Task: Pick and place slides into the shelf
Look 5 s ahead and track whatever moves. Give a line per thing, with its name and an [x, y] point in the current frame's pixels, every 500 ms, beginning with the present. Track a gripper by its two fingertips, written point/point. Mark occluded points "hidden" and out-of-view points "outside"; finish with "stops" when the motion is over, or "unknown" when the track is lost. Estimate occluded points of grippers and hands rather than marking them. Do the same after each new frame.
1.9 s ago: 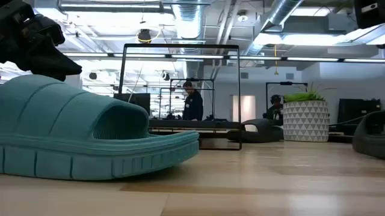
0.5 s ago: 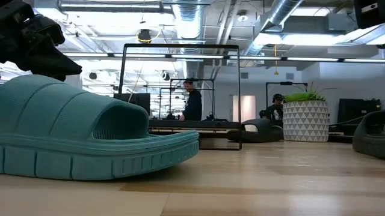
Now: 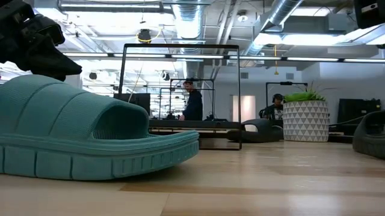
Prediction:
robot's left gripper: [80, 74]/[80, 73] [87, 73]/[87, 72] [95, 64]/[95, 64] [98, 51]/[98, 51] stops
robot's right gripper: outside outside outside outside outside outside outside outside [288, 2]/[294, 13] [280, 22]/[288, 33] [275, 37]/[283, 47]

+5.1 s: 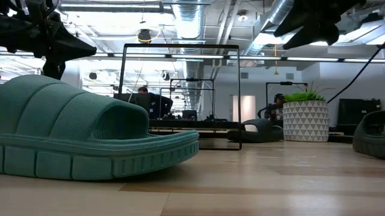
robot's right gripper: [275, 38]/[283, 48] [298, 55]/[303, 63] outside/[384, 80] outside outside/[383, 93] outside outside outside outside outside outside

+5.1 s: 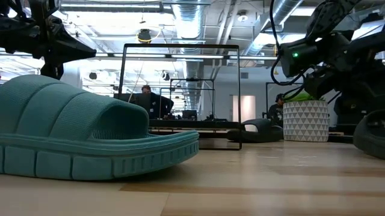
black slide sandal: [375, 135] [375, 134] [381, 133] [383, 118] [378, 108] [360, 92] [342, 76] [317, 57] [265, 25] [232, 28] [208, 55]
robot's left gripper: [96, 55]/[96, 55] [95, 57]/[95, 57] [95, 58]/[95, 57] [95, 58]/[95, 57] [93, 55]/[93, 54] [95, 52]/[95, 51] [102, 42]/[102, 41] outside outside outside [109, 1]/[108, 0]
robot's right gripper: outside outside outside outside outside [371, 44]/[371, 44] [352, 40]/[352, 40] [345, 36]/[345, 36] [290, 9]/[290, 9] [251, 18]/[251, 18] [226, 44]/[226, 44]

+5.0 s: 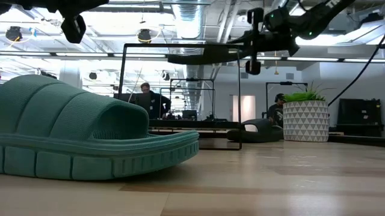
black slide sandal: [208, 55] [206, 73] [199, 85] [195, 93] [195, 95] [194, 96] [191, 107] [189, 112] stops
robot's right gripper: [226, 44]/[226, 44] [224, 64]/[224, 64] [213, 68]/[213, 68] [211, 82]/[211, 82] [209, 81]/[209, 81] [209, 80]/[209, 80] [202, 91]/[202, 91] [207, 99]/[207, 99] [207, 99]/[207, 99] [206, 100]/[206, 100] [206, 98]/[207, 103]

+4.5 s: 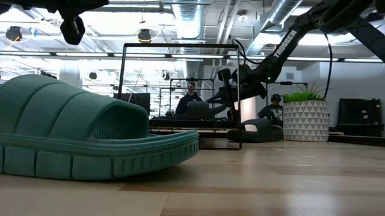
robot's left gripper: [109, 2]/[109, 2] [109, 2]/[109, 2] [109, 2]/[109, 2] [109, 2]/[109, 2] [109, 2]/[109, 2] [109, 3]/[109, 3] [109, 5]/[109, 4] [110, 5]/[109, 5] [109, 11]/[109, 10] [106, 9]/[106, 8] outside
robot's right gripper: [206, 100]/[206, 100] [206, 98]/[207, 103] [207, 97]/[209, 105] [209, 99]/[212, 107] [211, 97]/[214, 106] [219, 72]/[219, 81] [236, 20]/[234, 27] [257, 17]/[255, 22] [268, 49]/[271, 52] [267, 63]/[271, 63] [273, 90]/[277, 86]

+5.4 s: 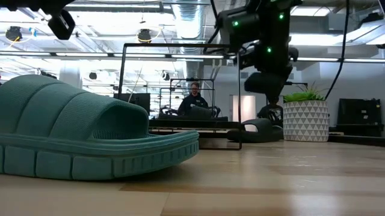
black slide sandal: [256, 132] [256, 132] [256, 132] [256, 132] [256, 132] [256, 132] [256, 132] [256, 132] [262, 131] [269, 130] [274, 128]
robot's right gripper: [273, 102]/[276, 97] [279, 94]/[280, 88] [266, 90]/[268, 87] [256, 104]/[259, 102] [246, 106]/[254, 106] [248, 118]/[256, 113] [257, 125]/[264, 119] [253, 132]/[260, 126] [260, 136]/[261, 136] [276, 131]/[276, 131] [286, 120]/[286, 120]

